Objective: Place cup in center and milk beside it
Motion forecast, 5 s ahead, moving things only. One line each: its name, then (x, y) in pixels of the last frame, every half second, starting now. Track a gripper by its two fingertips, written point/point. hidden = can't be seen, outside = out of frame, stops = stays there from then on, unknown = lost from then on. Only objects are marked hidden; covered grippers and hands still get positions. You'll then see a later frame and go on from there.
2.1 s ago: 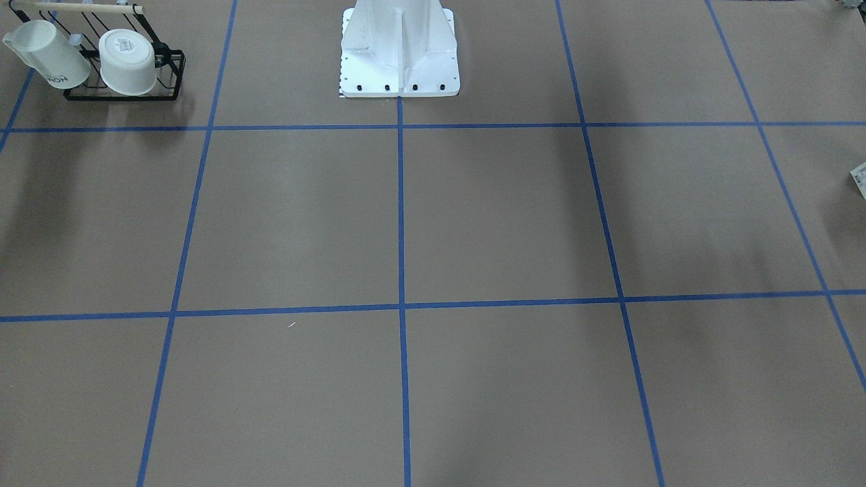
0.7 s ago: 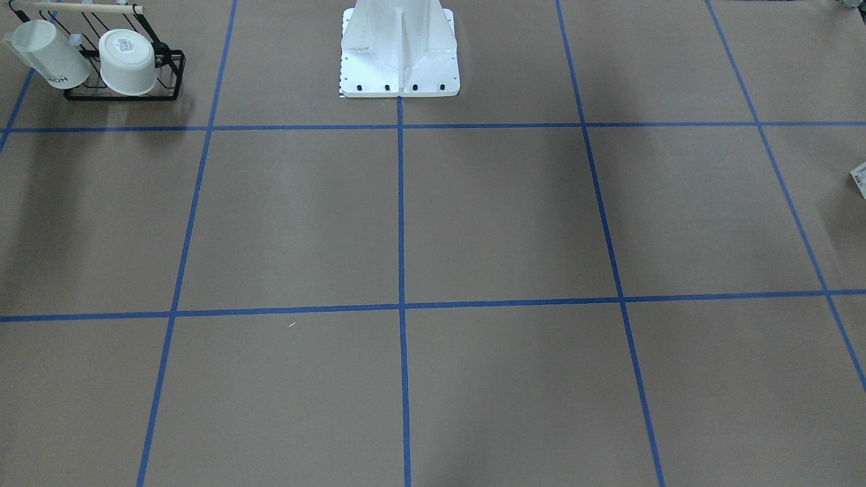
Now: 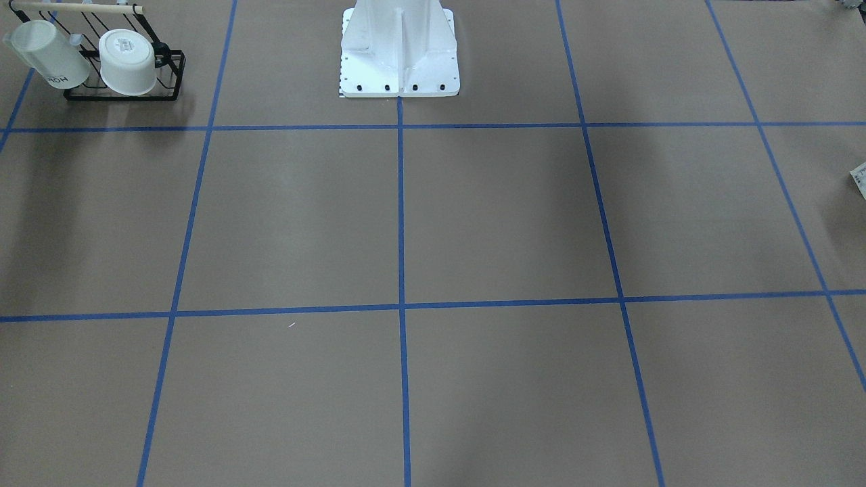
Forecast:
white mug: hidden hidden hidden hidden hidden hidden hidden (256, 274) (334, 236) (402, 204) (404, 202)
left gripper: outside outside outside outside outside outside outside (264, 260)/(277, 257) (348, 226)/(359, 225) (416, 200)/(426, 199) (393, 217)/(404, 208)

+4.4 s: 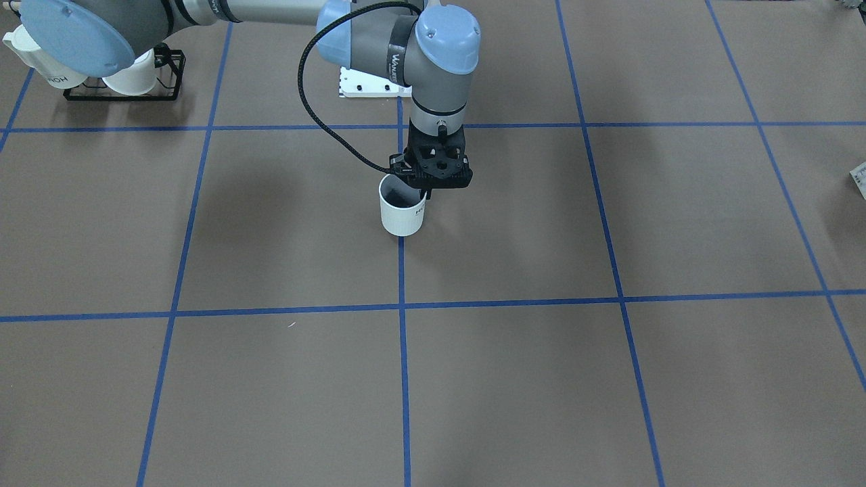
left gripper: (419, 198)/(429, 198) (396, 215)/(407, 207) (373, 232)/(386, 216) (360, 242)/(374, 222) outside outside outside outside outside outside outside

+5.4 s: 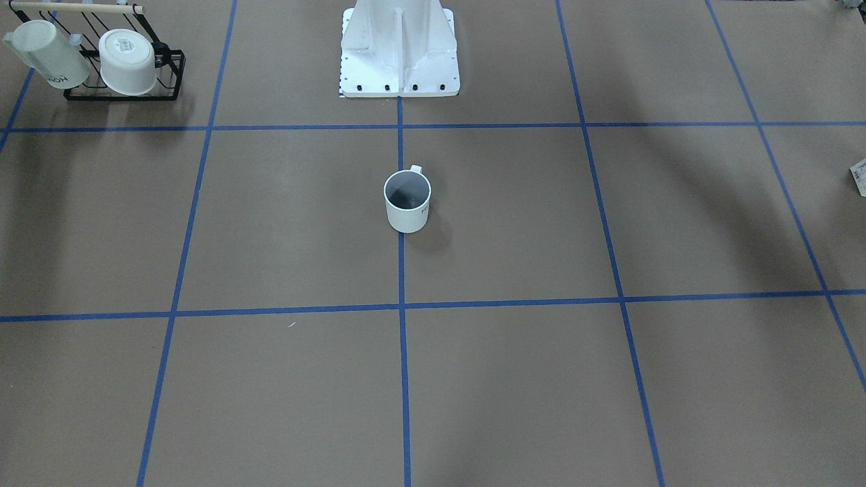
blue and white milk carton: (865, 176) (865, 176) (865, 176) (865, 176) (865, 176) (864, 182) (863, 188) (776, 197) (653, 209) (561, 211) (508, 200)
right gripper: outside outside outside outside outside outside outside outside outside (572, 191)/(605, 187) (509, 183)/(540, 181)

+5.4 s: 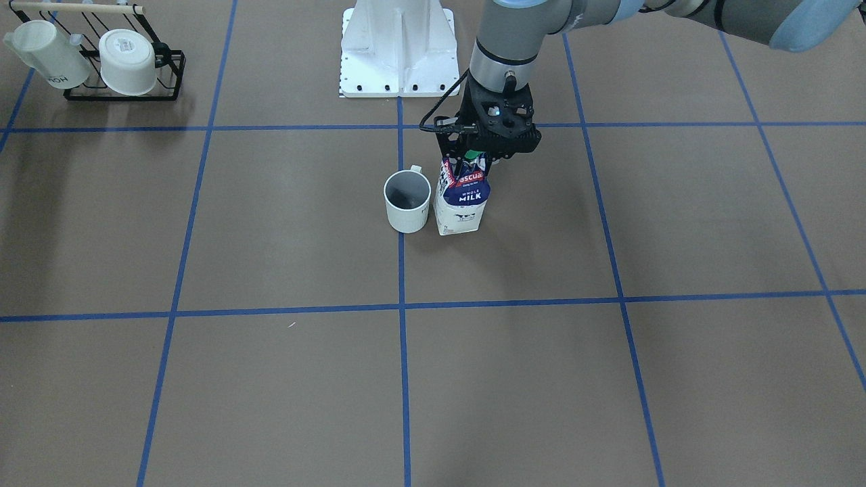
right gripper: (455, 176)/(484, 176) (452, 164)/(496, 166) (450, 152)/(508, 156) outside outside outside outside outside outside outside outside

